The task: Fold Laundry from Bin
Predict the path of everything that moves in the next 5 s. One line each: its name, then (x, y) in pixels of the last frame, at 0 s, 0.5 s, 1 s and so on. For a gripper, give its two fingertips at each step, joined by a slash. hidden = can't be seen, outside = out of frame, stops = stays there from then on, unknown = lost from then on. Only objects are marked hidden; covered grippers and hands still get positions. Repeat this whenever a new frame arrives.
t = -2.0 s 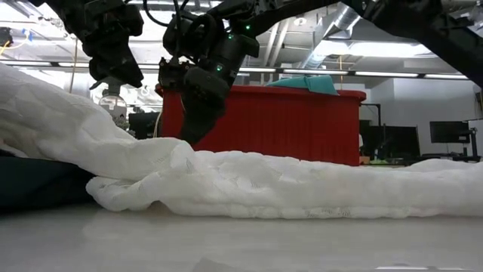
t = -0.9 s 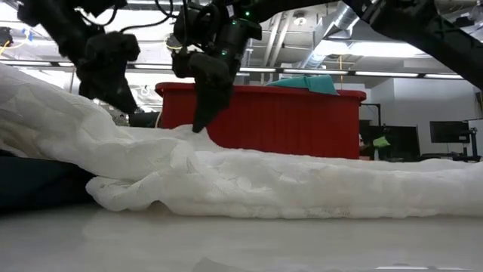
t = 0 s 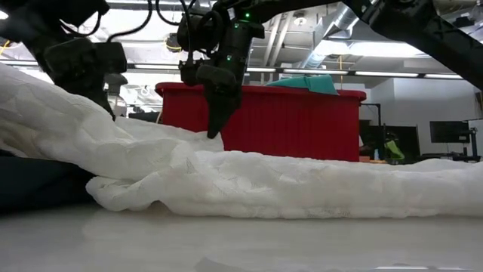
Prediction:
robot's left gripper: (116, 132)/(115, 128) (122, 127)/(109, 126) (125, 133)/(111, 132) (129, 148)/(113, 150) (130, 152)/(124, 154) (141, 131)/(141, 131) (128, 137)/(127, 137) (126, 149)/(125, 150) (122, 147)/(122, 151) (148, 138)/(149, 136) (121, 169)/(122, 168)
robot's right gripper: (211, 136)/(211, 136) (207, 135)/(207, 135) (207, 135)/(207, 135) (207, 135)/(207, 135) (209, 135)/(209, 135) (209, 135)/(209, 135) (211, 136)/(211, 136) (213, 137)/(214, 137) (216, 138)/(218, 138) (215, 143)/(217, 144) (231, 149)/(232, 149)

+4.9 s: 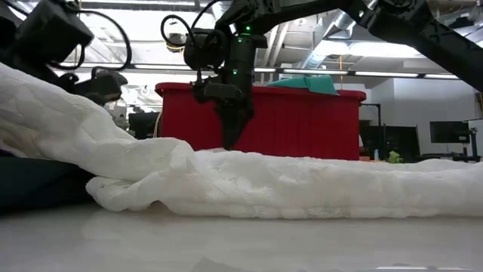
white garment: (219, 166) (219, 166) (219, 166) (219, 166) (219, 166) (219, 166) (218, 166) (218, 164) (218, 159) (220, 154) (224, 148)
robot's left gripper: (126, 164)/(126, 163) (117, 172)/(118, 171) (131, 144)/(131, 143) (120, 15)/(113, 7) outside (40, 62)/outside (27, 62)/outside (66, 61)/(66, 61) (107, 24)/(107, 24) (100, 62)/(100, 62) (93, 69)/(93, 69)
robot's right gripper: (229, 149)/(231, 149) (258, 150)/(259, 149) (299, 111)/(299, 111) (292, 69)/(292, 72) (423, 77)/(394, 98) outside outside outside outside outside outside

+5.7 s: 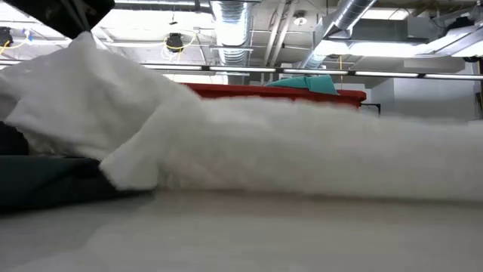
white garment: (230, 140) (234, 141) (239, 142) (244, 146) (240, 152) (240, 159) (244, 163) stops
robot's left gripper: (89, 43)/(89, 43) (94, 55)/(94, 55) (106, 66)/(106, 66) (115, 79)/(115, 79) (135, 83)/(135, 83) (144, 88)/(144, 88) (130, 126)/(128, 126) (124, 132)/(116, 135) (144, 70)/(143, 58) (136, 83)/(131, 71) (140, 87)/(135, 75)
robot's right gripper: outside outside (459, 118)/(459, 118) (448, 128)/(448, 127) (463, 120)/(463, 120) (439, 137)/(440, 135) (432, 145)/(434, 139) (429, 148)/(434, 136) (432, 133)/(436, 123) outside outside

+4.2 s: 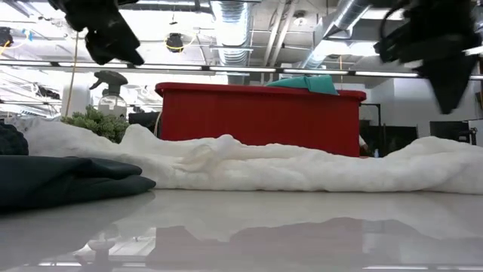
robot's left gripper: (143, 63)/(139, 48) (138, 89)/(133, 78) (140, 86)/(135, 75) (141, 86)/(135, 76) (137, 87)/(131, 74) (103, 76)/(89, 60) (89, 72)/(83, 61) (88, 99)/(83, 91) (83, 161)/(83, 161) (84, 166)/(84, 166) (99, 160)/(99, 160)
robot's right gripper: (452, 114)/(459, 107) outside outside outside (464, 134)/(469, 126) (435, 135)/(444, 124) (343, 124)/(352, 124) (337, 153)/(337, 153) (333, 153)/(334, 153) (340, 187)/(340, 186) (323, 172)/(323, 171)

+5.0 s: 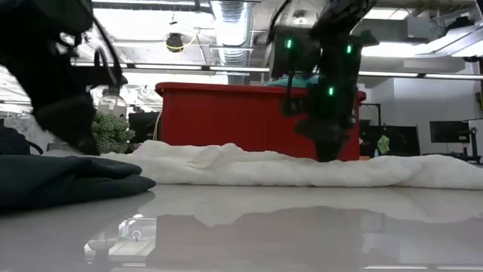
white garment: (255, 168) (255, 168) (255, 168) (254, 168) (249, 166) (245, 165) (245, 165) (249, 166) stops
robot's left gripper: (99, 160)/(99, 160) (129, 97)/(132, 93) (117, 154)/(130, 151) (125, 160)/(138, 156) (136, 145)/(137, 145) (132, 135)/(132, 135) (137, 133)/(141, 130) (121, 145)/(133, 138) (123, 143)/(124, 143) (115, 151)/(124, 146) (116, 161)/(130, 155)
robot's right gripper: (323, 172)/(323, 171) (303, 132)/(305, 131) (305, 126)/(307, 126) (305, 125)/(308, 125) (317, 141)/(320, 141) (313, 149)/(315, 149) (299, 152)/(302, 153) stops

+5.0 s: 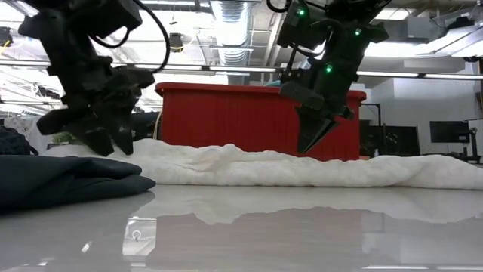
robot's left gripper: (116, 161)/(130, 155) (130, 160)/(131, 160) (127, 129)/(127, 129) (116, 138)/(116, 138) (118, 133)/(122, 125) (133, 112)/(138, 95) (164, 69)/(170, 56) (164, 122)/(167, 115) (186, 133)/(188, 122) (192, 31)/(191, 16) outside
robot's right gripper: (298, 153)/(301, 153) (298, 153)/(301, 153) (298, 153)/(301, 153) (297, 153)/(300, 153) (292, 151)/(294, 151) (278, 145)/(281, 146) (243, 111)/(246, 114) (243, 109)/(246, 111) (217, 15)/(218, 20) outside outside

